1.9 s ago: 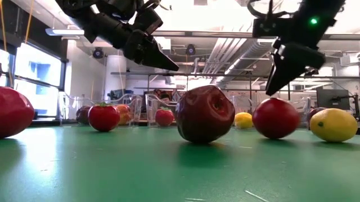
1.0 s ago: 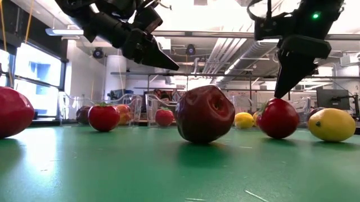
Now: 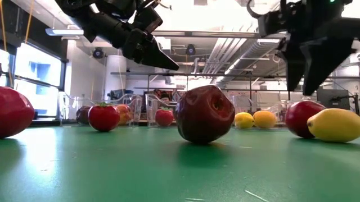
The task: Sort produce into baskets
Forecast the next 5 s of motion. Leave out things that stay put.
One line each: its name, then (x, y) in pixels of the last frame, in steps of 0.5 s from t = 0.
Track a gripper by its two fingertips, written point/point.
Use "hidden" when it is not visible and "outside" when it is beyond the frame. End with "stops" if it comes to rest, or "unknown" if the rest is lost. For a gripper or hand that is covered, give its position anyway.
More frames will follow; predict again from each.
red tomato: (307, 119) (308, 120) (313, 120) (318, 119) (315, 114) (276, 91) (224, 76) (191, 100) (177, 117) stops
large yellow lemon: (335, 125) (342, 125) (347, 126) (341, 126) stops
robot's left gripper: (178, 68)/(178, 68) (178, 68)/(178, 68) (177, 69)/(177, 69) (177, 69)/(177, 69) (177, 69)/(177, 69) (175, 72)/(175, 72) (165, 74)/(165, 74) (152, 71)/(152, 71) (151, 74)/(151, 74) (150, 76)/(150, 76) (151, 73)/(151, 73)
robot's right gripper: (305, 97)/(291, 92) (305, 122)/(306, 106) (299, 124)/(304, 108) (308, 125)/(313, 111) (309, 122)/(313, 108) (263, 87)/(272, 79) (208, 69)/(218, 68) (186, 78)/(194, 75) (181, 90)/(188, 85) (191, 92)/(192, 92) (212, 78)/(212, 78)

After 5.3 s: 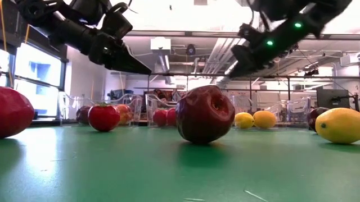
robot's left gripper: (150, 72)/(150, 72) (155, 79)/(155, 79) (187, 90)/(187, 90) (197, 96)/(204, 98) (192, 102)/(204, 102) (202, 109)/(214, 109) (201, 116)/(213, 116) (206, 119)/(216, 121) (208, 118)/(215, 121) (207, 119)/(211, 123) (206, 120)/(210, 124)
robot's right gripper: (229, 78)/(229, 78) (247, 76)/(247, 76) (248, 74)/(248, 74) (247, 76)/(247, 76) (247, 77)/(247, 77) (247, 77)/(247, 77) (247, 78)/(247, 78) (243, 83)/(243, 83) (236, 98)/(236, 97) (229, 101)/(226, 101) (229, 117)/(224, 114)

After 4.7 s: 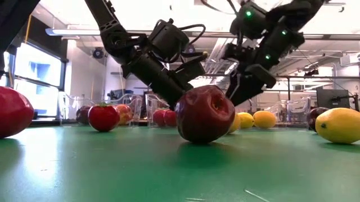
yellow lemon: (228, 122) (229, 122) (230, 107) (231, 82) (238, 76) (246, 97) (244, 111) (241, 113) (240, 116) stops
robot's left gripper: (207, 120)/(211, 123) (206, 121)/(210, 124) (204, 120)/(208, 125) (189, 103)/(193, 107) (181, 100)/(186, 102) stops
robot's right gripper: (227, 108)/(223, 105) (229, 124)/(224, 121) (227, 127)/(223, 124) (228, 102)/(228, 100) (232, 68)/(241, 71) (237, 99)/(248, 102) (236, 113)/(247, 115) (233, 115)/(245, 117) (232, 115)/(247, 117) (239, 95)/(252, 97) (255, 90)/(255, 90)

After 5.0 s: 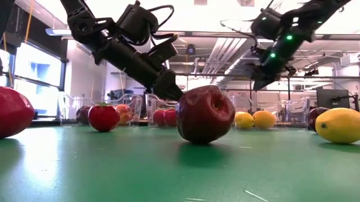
red tomato with green stem: (104, 117) (104, 117) (104, 117) (104, 117) (104, 117) (105, 117) (106, 117) (115, 110) (138, 89) (161, 85) (180, 93)
robot's left gripper: (183, 98)/(187, 101) (188, 86)/(188, 86) (139, 80)/(139, 80) (102, 93)/(97, 96) (101, 101)/(92, 107) (100, 104)/(95, 108) (99, 105)/(99, 105) (111, 95)/(111, 95) (134, 78)/(134, 78) (160, 61)/(160, 61) (183, 77)/(183, 77)
robot's right gripper: (255, 90)/(255, 90) (252, 77)/(252, 77) (253, 74)/(253, 74) (254, 73)/(254, 73) (254, 73)/(254, 73) (253, 78)/(253, 78) stops

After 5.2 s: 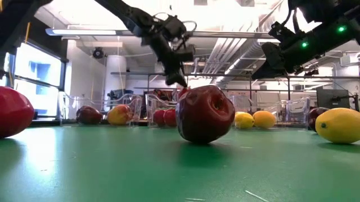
red tomato with green stem: (187, 97) (187, 102) (187, 105) hidden hidden hidden hidden hidden hidden hidden hidden
dark red apple: (205, 114) (205, 114) (205, 114) (205, 114) (205, 114) (205, 114) (205, 114) (205, 114) (202, 114) (196, 115) (192, 115)
robot's left gripper: (186, 86)/(186, 86) (184, 97)/(184, 97) (183, 99)/(183, 99) (182, 106)/(182, 106) (182, 87)/(183, 88) (172, 75)/(173, 76) (160, 73)/(160, 74) (157, 70)/(156, 70) (155, 77)/(152, 77) (166, 88)/(162, 88) (178, 98)/(175, 98)
robot's right gripper: (252, 78)/(252, 78) (252, 77)/(252, 77) (252, 77)/(252, 77) (252, 78)/(252, 78) (251, 79)/(251, 79) (251, 78)/(251, 78) (248, 79)/(248, 79) (246, 57)/(241, 59) (237, 83)/(237, 83) (218, 103)/(218, 103) (227, 99)/(222, 99)

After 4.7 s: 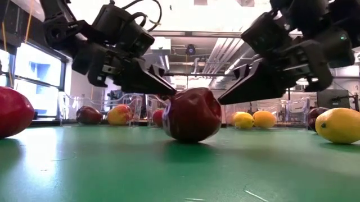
dark red apple: (192, 115) (192, 115) (193, 114) (195, 114) (194, 114) (191, 115) (189, 115) (189, 115) (189, 116) (182, 110) (166, 105)
robot's left gripper: (173, 92)/(169, 92) (178, 101)/(174, 101) (170, 111)/(165, 112) (174, 109)/(160, 109) (174, 113)/(158, 115) (173, 122)/(156, 126) (180, 121)/(163, 123) (177, 123)/(158, 125) (177, 121)/(160, 122) (172, 103)/(157, 102) (160, 87)/(148, 85)
robot's right gripper: (221, 102)/(220, 102) (220, 94)/(217, 94) (213, 91)/(211, 91) (219, 87)/(215, 88) (216, 95)/(216, 95) (214, 113)/(214, 113) (214, 115)/(214, 115) (212, 114)/(212, 114) (213, 116)/(213, 116) (216, 120)/(216, 120) (216, 120)/(216, 120)

